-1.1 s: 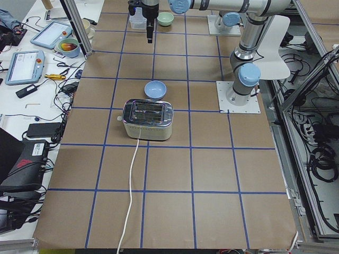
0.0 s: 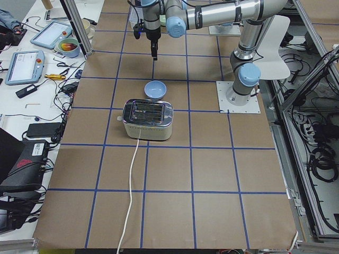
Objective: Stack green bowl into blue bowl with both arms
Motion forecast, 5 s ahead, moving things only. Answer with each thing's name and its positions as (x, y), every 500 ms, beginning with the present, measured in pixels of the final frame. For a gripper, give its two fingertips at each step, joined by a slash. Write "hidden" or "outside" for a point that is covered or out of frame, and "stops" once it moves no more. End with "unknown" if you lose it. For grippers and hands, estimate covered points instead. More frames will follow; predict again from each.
blue bowl: (155, 90) (156, 90) (157, 90) (159, 84) (159, 70) (160, 55) (160, 49) stops
green bowl: (165, 19) (165, 19) (165, 19) (165, 19) hidden hidden hidden hidden hidden (159, 37) (159, 41)
left gripper: (155, 60)/(155, 58) (159, 76)/(158, 73) (161, 86)/(160, 83) (160, 78)/(159, 76) (160, 64)/(160, 62) (160, 50)/(160, 48) (159, 43)/(159, 42) (154, 41)/(154, 39) (148, 45)/(148, 43) (150, 49)/(150, 46) (151, 47)/(151, 45)
right gripper: outside outside (164, 9)/(163, 7) (165, 13)/(165, 11) (165, 14)/(165, 12) (165, 14)/(165, 12) (165, 14)/(165, 12) (164, 11)/(164, 9) (161, 18)/(161, 16) (159, 32)/(159, 30) (158, 28)/(158, 27)

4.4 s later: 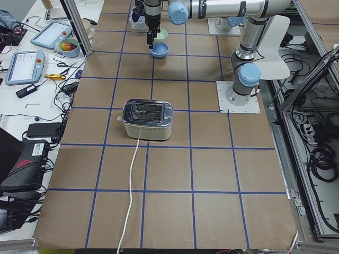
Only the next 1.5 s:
green bowl: (159, 36) (159, 40) (159, 44) (159, 48)
right gripper: (159, 32)/(159, 31) (158, 29)/(158, 27) (158, 26)/(158, 24) (157, 23)/(157, 21)

